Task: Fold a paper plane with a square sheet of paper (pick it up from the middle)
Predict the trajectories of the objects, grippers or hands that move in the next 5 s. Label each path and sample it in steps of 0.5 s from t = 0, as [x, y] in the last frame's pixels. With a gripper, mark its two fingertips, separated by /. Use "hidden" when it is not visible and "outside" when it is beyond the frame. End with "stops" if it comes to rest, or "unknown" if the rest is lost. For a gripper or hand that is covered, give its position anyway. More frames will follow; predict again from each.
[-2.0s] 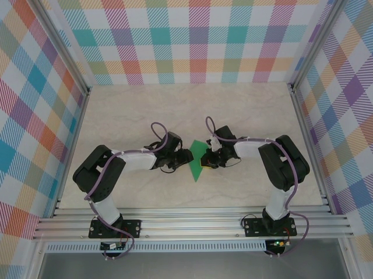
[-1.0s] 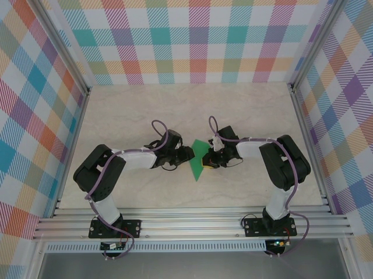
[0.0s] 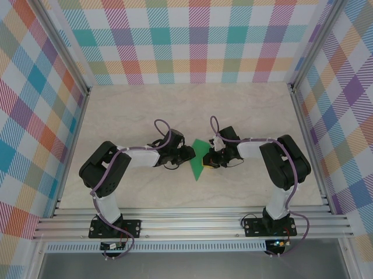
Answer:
green folded paper: [199, 156] [198, 156] [197, 156] [196, 156] [191, 156] stops
robot's left gripper: [189, 158]/[194, 155] [191, 156]/[195, 154] [194, 154]/[197, 153] [190, 156]/[191, 156] [186, 158]/[186, 158] [185, 159]/[185, 159] [185, 158]/[185, 158] [185, 159]/[185, 159] [185, 159]/[185, 159] [185, 160]/[185, 159] [178, 161]/[187, 155]
robot's right gripper: [202, 164]/[203, 165] [203, 164]/[203, 164] [202, 163]/[203, 163] [201, 162]/[204, 162] [199, 169]/[205, 167] [192, 173]/[198, 170] [190, 180]/[196, 174] [189, 175]/[194, 169] [188, 171]/[191, 167] [190, 167]/[190, 167] [190, 165]/[190, 165]

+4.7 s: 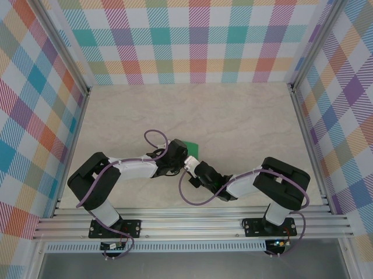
green folded paper: [189, 156] [190, 156] [190, 156] [191, 156] [193, 156] [194, 156] [194, 156] [195, 156] [197, 155] stops
robot's left gripper: [184, 160]/[186, 159] [177, 158]/[187, 150] [179, 159]/[189, 150] [187, 156]/[190, 154] [190, 154]/[191, 153] [191, 154]/[192, 153] [191, 153]/[192, 153] [189, 155]/[194, 152] [182, 150]/[191, 144] [191, 152]/[197, 148] [195, 153]/[200, 149]
robot's right gripper: [190, 167]/[190, 167] [191, 166]/[191, 166] [192, 168]/[192, 168] [194, 167]/[195, 166] [195, 168]/[199, 164] [193, 166]/[197, 163] [196, 167]/[198, 165] [198, 166]/[198, 166] [203, 161]/[203, 161] stops

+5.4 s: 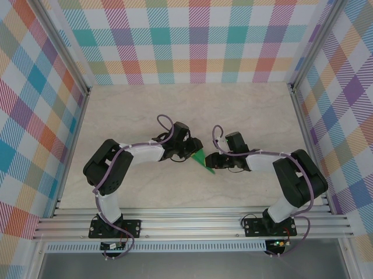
robot's left gripper: [196, 151]/[201, 147] [196, 152]/[201, 148] [196, 151]/[201, 147] [196, 151]/[201, 147] [196, 151]/[201, 147] [194, 153]/[200, 148] [196, 151]/[203, 146] [199, 153]/[206, 148] [198, 154]/[205, 150] [199, 155]/[206, 150] [201, 154]/[209, 149]
robot's right gripper: [204, 163]/[208, 163] [204, 167]/[208, 165] [205, 167]/[210, 165] [205, 168]/[209, 166] [206, 168]/[206, 168] [201, 169]/[201, 169] stops

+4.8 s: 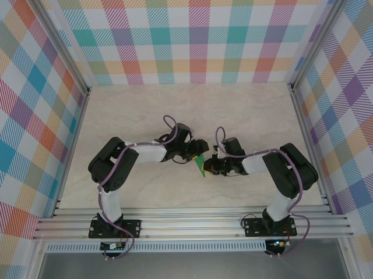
robot's right gripper: [202, 169]/[202, 169] [202, 169]/[202, 169] [207, 168]/[208, 169] [202, 167]/[202, 167] [202, 171]/[202, 171] [202, 175]/[203, 175] [205, 182]/[206, 182] [202, 166]/[203, 167] [202, 172]/[202, 172] [205, 179]/[205, 180] [202, 168]/[202, 169]

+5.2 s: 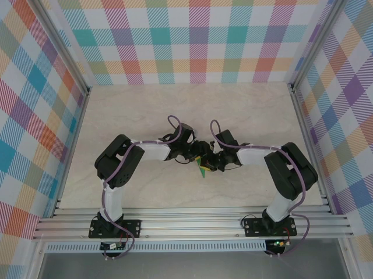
robot's left gripper: [202, 155]/[210, 151] [202, 155]/[210, 151] [197, 155]/[208, 151] [193, 152]/[201, 149] [195, 156]/[203, 153] [193, 152]/[201, 149] [189, 145]/[197, 141] [179, 137]/[186, 132] [197, 145]/[202, 143] [196, 156]/[201, 153] [196, 156]/[201, 153]

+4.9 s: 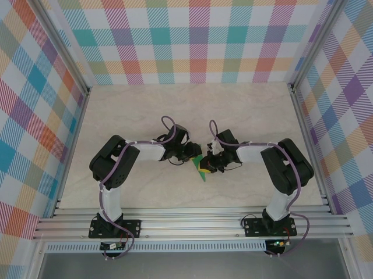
robot's left gripper: [196, 156]/[201, 153] [196, 156]/[201, 153] [196, 156]/[201, 153] [196, 156]/[201, 153] [197, 155]/[201, 153] [196, 155]/[201, 153] [197, 156]/[201, 153] [193, 151]/[202, 147] [184, 159]/[197, 155] [187, 163]/[201, 159] [188, 164]/[201, 159]
robot's right gripper: [198, 169]/[199, 170] [201, 178]/[202, 178] [203, 182]/[203, 182] [195, 163]/[196, 163] [198, 171]/[199, 172] [203, 181]/[204, 181] [206, 183]/[206, 183] [219, 164]/[226, 165] [225, 163]/[244, 170] [219, 164]/[237, 171] [216, 164]/[234, 170]

